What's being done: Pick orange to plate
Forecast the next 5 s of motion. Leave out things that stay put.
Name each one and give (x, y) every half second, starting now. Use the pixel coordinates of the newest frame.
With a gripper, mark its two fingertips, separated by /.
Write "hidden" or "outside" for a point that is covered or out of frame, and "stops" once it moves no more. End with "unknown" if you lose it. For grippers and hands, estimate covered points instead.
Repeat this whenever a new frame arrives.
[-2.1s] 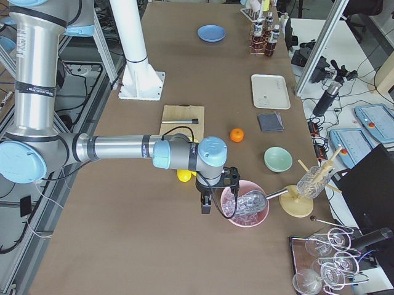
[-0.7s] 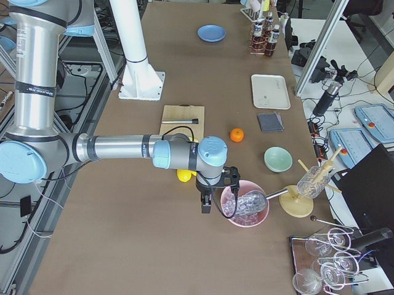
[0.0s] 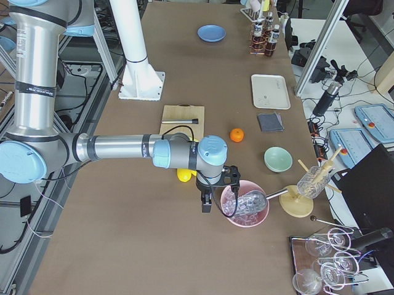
blue plate: (211, 33) (211, 33) (211, 33) (211, 33) (211, 33) (211, 33) (211, 33) (215, 33) (219, 32) (220, 40) (217, 61)
robot's left gripper: outside outside outside outside/(221, 3) (223, 15)/(220, 20) (219, 26)/(216, 30) (216, 28)/(213, 31) (213, 30)/(213, 30) (218, 29)/(218, 29) (221, 40)/(221, 40) (219, 61)/(219, 61)
robot's right gripper: (204, 187)/(205, 208) (205, 186)/(206, 207) (212, 179)/(215, 200) (222, 159)/(224, 179) (223, 143)/(224, 160) (224, 140)/(224, 156) stops

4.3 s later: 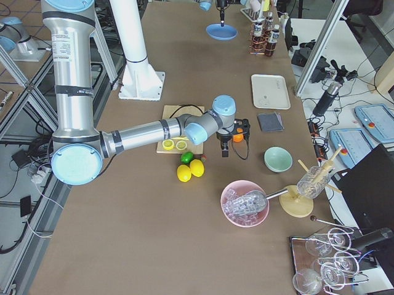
blue plate: (222, 31) (218, 52) (215, 73) (214, 84) stops
robot's left gripper: (221, 32)/(221, 32) (221, 53)/(222, 53) (213, 71)/(213, 71) (210, 78)/(210, 78) (214, 74)/(214, 75) (227, 41)/(227, 43) (230, 11)/(226, 14) outside stops
robot's right gripper: (224, 139)/(225, 155) (224, 139)/(225, 156) (224, 139)/(225, 155) (226, 138)/(227, 154) (230, 133)/(231, 149) (235, 126)/(237, 141) (236, 120)/(236, 133) (237, 126)/(238, 139) (235, 128)/(236, 140) stops

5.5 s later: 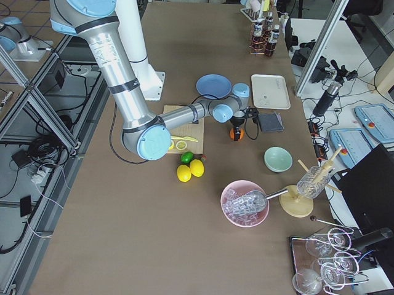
orange: (237, 133) (230, 98) (223, 91) (216, 87) stops
robot's right gripper: (235, 124)/(236, 133) (230, 95)/(228, 103) (214, 84)/(211, 90) (211, 83)/(208, 90) (215, 79)/(212, 87) (230, 77)/(227, 86) (239, 106)/(240, 118) (227, 151)/(232, 167) (210, 181)/(214, 202) (204, 189)/(206, 210) (204, 189)/(206, 211)

